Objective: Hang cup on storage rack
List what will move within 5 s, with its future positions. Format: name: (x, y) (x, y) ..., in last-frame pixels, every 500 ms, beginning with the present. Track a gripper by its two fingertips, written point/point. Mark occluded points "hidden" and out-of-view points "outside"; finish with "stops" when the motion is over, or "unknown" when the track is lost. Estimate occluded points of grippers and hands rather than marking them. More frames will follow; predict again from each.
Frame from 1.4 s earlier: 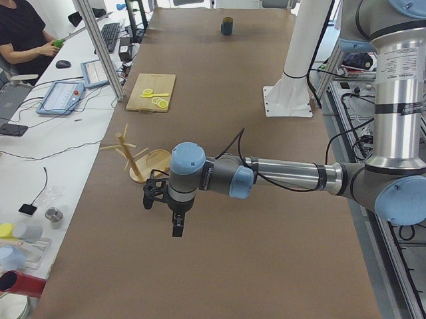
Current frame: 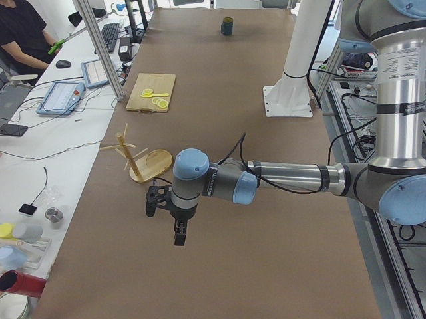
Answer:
robot's left gripper: (178, 243)/(179, 218) (180, 236)/(182, 211) stops
robot's right gripper: (212, 5)/outside (212, 5)/outside (212, 6)/(215, 0) (218, 7)/(221, 1) (227, 9)/(231, 4) (227, 10)/(232, 6) (228, 14)/(233, 10) (227, 18)/(231, 15) (227, 20)/(231, 17) (227, 22)/(231, 19) (228, 23)/(228, 22)

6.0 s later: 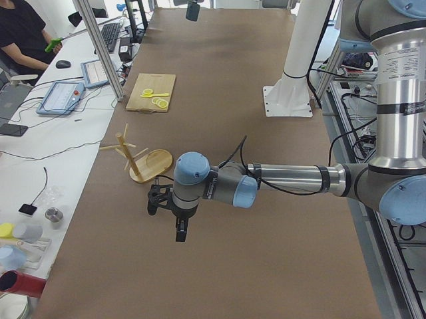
dark blue cup with yellow inside: (192, 12) (189, 39) (197, 63) (202, 79) (203, 83) (202, 88) (200, 91) stops
robot's left gripper: (179, 237)/(181, 212) (178, 235)/(181, 210) (175, 212)/(180, 189) (173, 163)/(180, 144) (177, 127)/(182, 109) (181, 117)/(186, 99) (185, 116)/(189, 99) (192, 105)/(198, 91) (199, 107)/(208, 96) (205, 109)/(215, 99) (202, 103)/(211, 95)
robot's right gripper: (194, 9)/(194, 9) (187, 35)/(187, 35) (193, 63)/(193, 63) (198, 76)/(198, 76) (198, 80)/(197, 80) (197, 85)/(197, 85) (198, 89)/(193, 85) (188, 72)/(181, 67) (179, 52)/(175, 48) (178, 42)/(176, 38) (179, 38)/(177, 33)

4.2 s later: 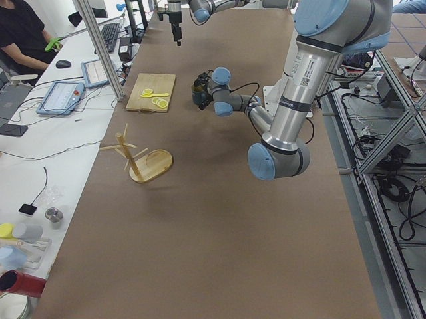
dark blue cup with yellow inside: (199, 94) (199, 94) (199, 94) (196, 92) (190, 86) (185, 81) (178, 81) (169, 86) (159, 92) (149, 93) (143, 99)
robot's left gripper: (202, 109)/(212, 99) (204, 106)/(214, 97) (201, 102)/(210, 94) (202, 100)/(206, 97) (197, 94)/(199, 92) (189, 84)/(191, 81) (191, 96)/(193, 93) (183, 106)/(185, 102) (172, 98)/(172, 95) (164, 97)/(163, 93) (156, 102)/(155, 99)
robot's right gripper: (178, 48)/(175, 43) (178, 39)/(176, 35) (179, 38)/(177, 34) (179, 40)/(177, 35) (179, 39)/(177, 35) (178, 34)/(177, 30) stops

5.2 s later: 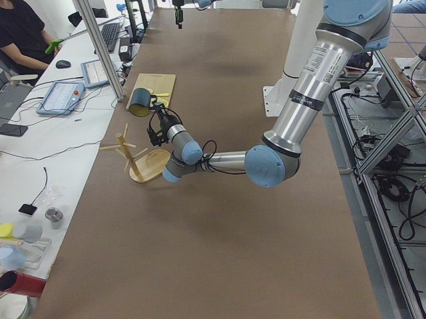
dark blue cup with yellow inside: (140, 102) (138, 106) (135, 110) (132, 113) (130, 117) (128, 119) (128, 121) stops
robot's left gripper: (155, 105)/(154, 102) (153, 110)/(152, 107) (150, 112)/(148, 109) (145, 112)/(144, 108) (143, 117)/(142, 113) (143, 122)/(142, 119) (142, 122)/(140, 119) (142, 123)/(140, 121) (145, 120)/(143, 118) stops

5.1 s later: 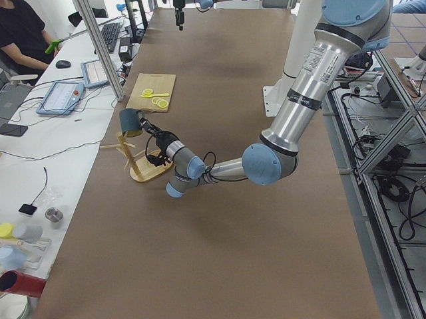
robot's left gripper: (144, 121)/(142, 119) (142, 121)/(139, 120) (141, 122)/(139, 121) (141, 121)/(139, 120) (142, 122)/(138, 121) (144, 123)/(136, 120) (145, 122)/(136, 119) (152, 122)/(141, 118) (159, 121)/(148, 116) (163, 107)/(152, 101) (156, 77)/(145, 68)

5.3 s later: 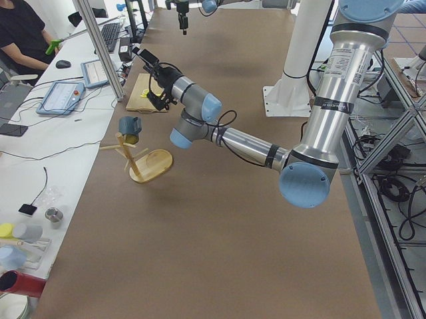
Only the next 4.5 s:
robot's left gripper: (143, 65)/(134, 49) (110, 57)/(109, 27) (70, 77)/(74, 40) (66, 154)/(71, 121) (83, 244)/(89, 212) (106, 264)/(114, 233) (133, 240)/(139, 214) (162, 226)/(167, 203) (177, 222)/(180, 199) (180, 221)/(184, 198)
robot's right gripper: (184, 37)/(181, 31) (184, 36)/(181, 31) (186, 29)/(185, 23) (191, 17)/(193, 9) (201, 11)/(202, 3) (204, 6)/outside stops

